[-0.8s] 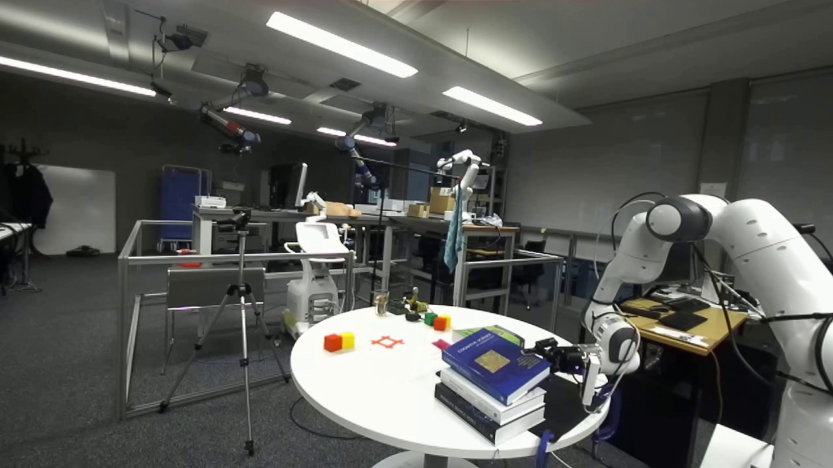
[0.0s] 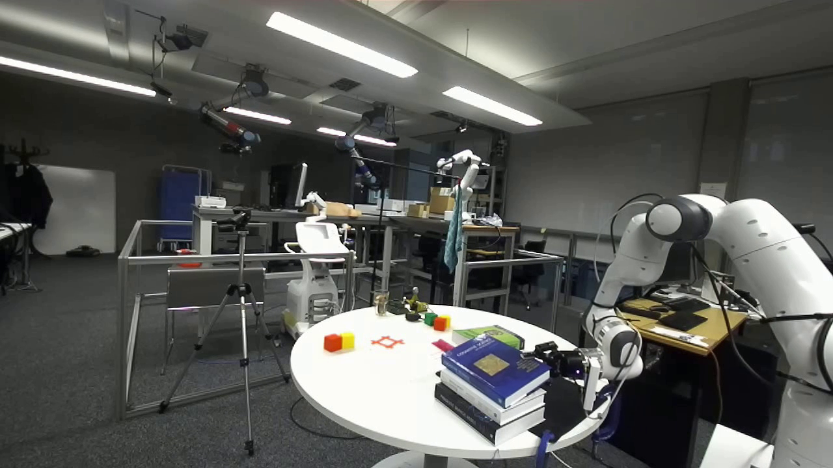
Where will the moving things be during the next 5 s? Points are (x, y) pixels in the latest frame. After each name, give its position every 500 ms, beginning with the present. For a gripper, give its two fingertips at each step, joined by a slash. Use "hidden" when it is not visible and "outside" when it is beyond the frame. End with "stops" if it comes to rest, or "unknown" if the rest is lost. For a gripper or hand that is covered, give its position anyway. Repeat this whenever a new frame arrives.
gripper: (520, 372)/(521, 359) (519, 373)/(520, 361) (518, 373)/(519, 361) (518, 378)/(522, 354) (516, 377)/(520, 356) (515, 377)/(517, 359) (518, 378)/(517, 363) (535, 386)/(527, 376) (543, 386)/(534, 379) (543, 378)/(536, 372) (543, 362)/(537, 357)

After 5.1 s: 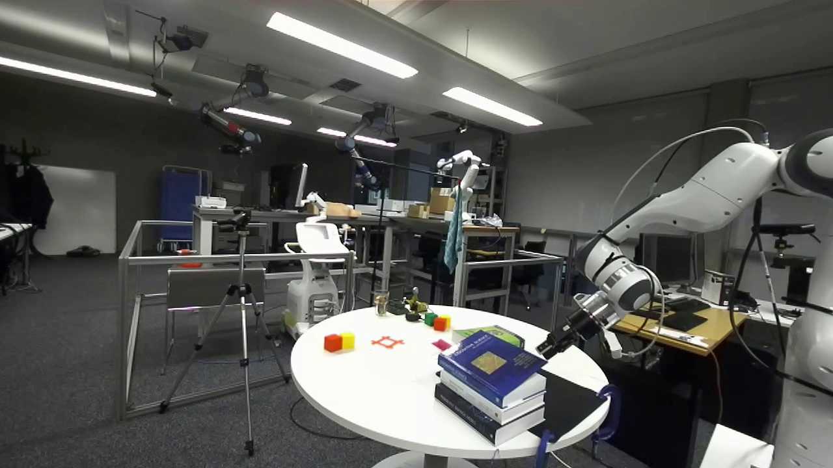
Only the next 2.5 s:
gripper: (545, 358)/(538, 354) (551, 347)/(544, 347) (561, 351)/(554, 352) (581, 338)/(575, 337) (597, 311)/(593, 306) (596, 311)/(593, 307)

